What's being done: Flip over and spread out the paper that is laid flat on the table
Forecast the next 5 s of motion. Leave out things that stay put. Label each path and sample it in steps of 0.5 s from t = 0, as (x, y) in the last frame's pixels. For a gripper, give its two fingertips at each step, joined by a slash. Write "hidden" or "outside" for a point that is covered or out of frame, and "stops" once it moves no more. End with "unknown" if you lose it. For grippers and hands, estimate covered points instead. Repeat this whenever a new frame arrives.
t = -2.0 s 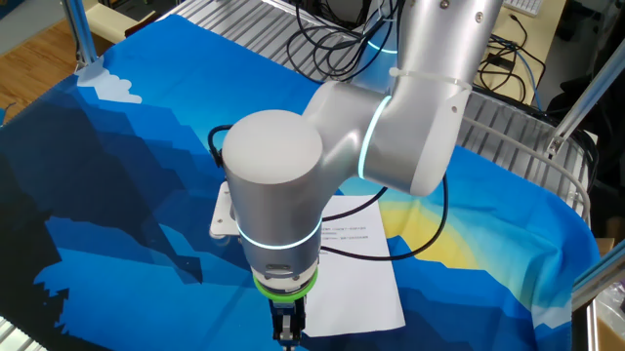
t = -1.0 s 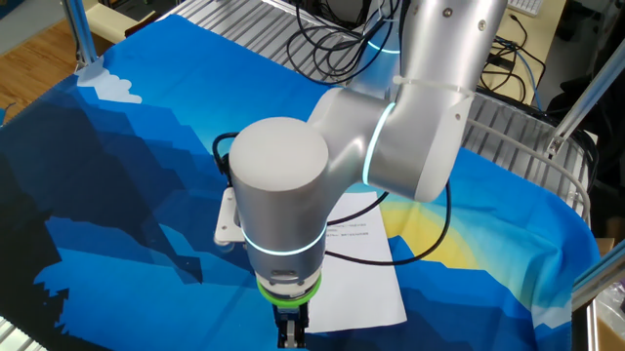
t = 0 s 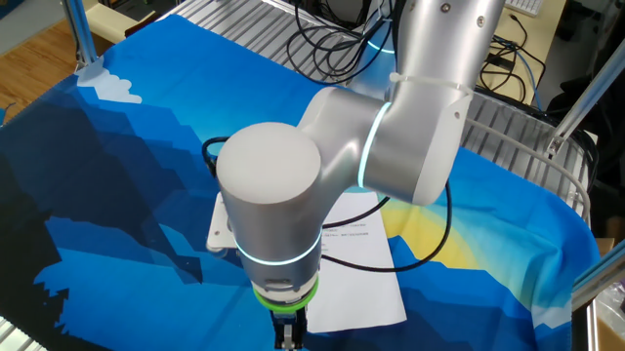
white sheet of paper: (340, 259) (340, 259) (340, 259) (340, 259) (335, 258) (324, 254) (314, 253) (330, 261) (355, 272) (365, 265) (369, 258)
robot gripper: (285, 349)/(292, 349) (284, 349)/(291, 349) (285, 349)/(292, 349) (291, 346)/(298, 346) (292, 341)/(298, 341) (290, 336)/(297, 336) (307, 344)/(313, 344) (333, 348)/(340, 348) (363, 340)/(370, 340) (367, 293)/(374, 292) (364, 258)/(371, 257)

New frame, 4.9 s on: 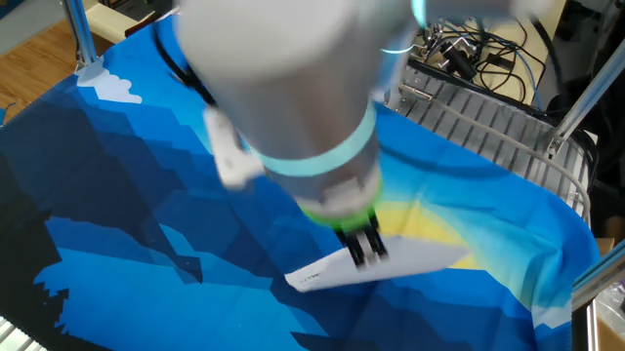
white sheet of paper: (371, 261) (360, 247) (349, 233) (334, 228) (320, 233) (318, 234) (315, 239) (306, 249) (296, 264) (310, 262) (330, 256)
robot gripper: (369, 264)/(376, 262) (346, 235)/(352, 235) (323, 205)/(327, 207) (295, 187)/(299, 190) (273, 190)/(277, 193) (269, 193)/(272, 196) (263, 199)/(267, 202) (253, 212)/(257, 214) (247, 218)/(251, 220) (268, 209)/(272, 211) (292, 197)/(296, 199)

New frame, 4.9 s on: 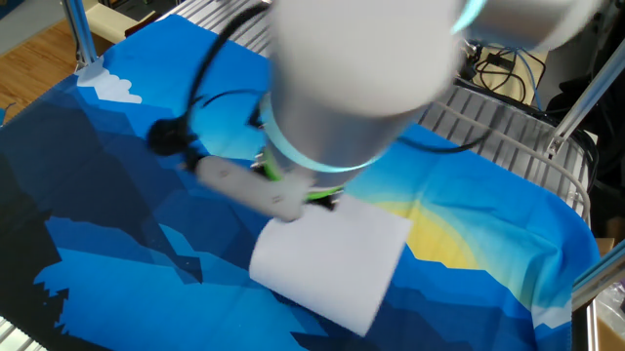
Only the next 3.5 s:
white sheet of paper: (329, 258) (333, 248) (324, 247) (308, 254) (291, 263) (283, 267) stops
robot gripper: (291, 199)/(295, 201) (298, 188)/(303, 190) (286, 189)/(291, 191) (270, 199)/(275, 201) (260, 201)/(275, 205) (256, 200)/(284, 210) (260, 204)/(279, 210) (264, 206)/(271, 209)

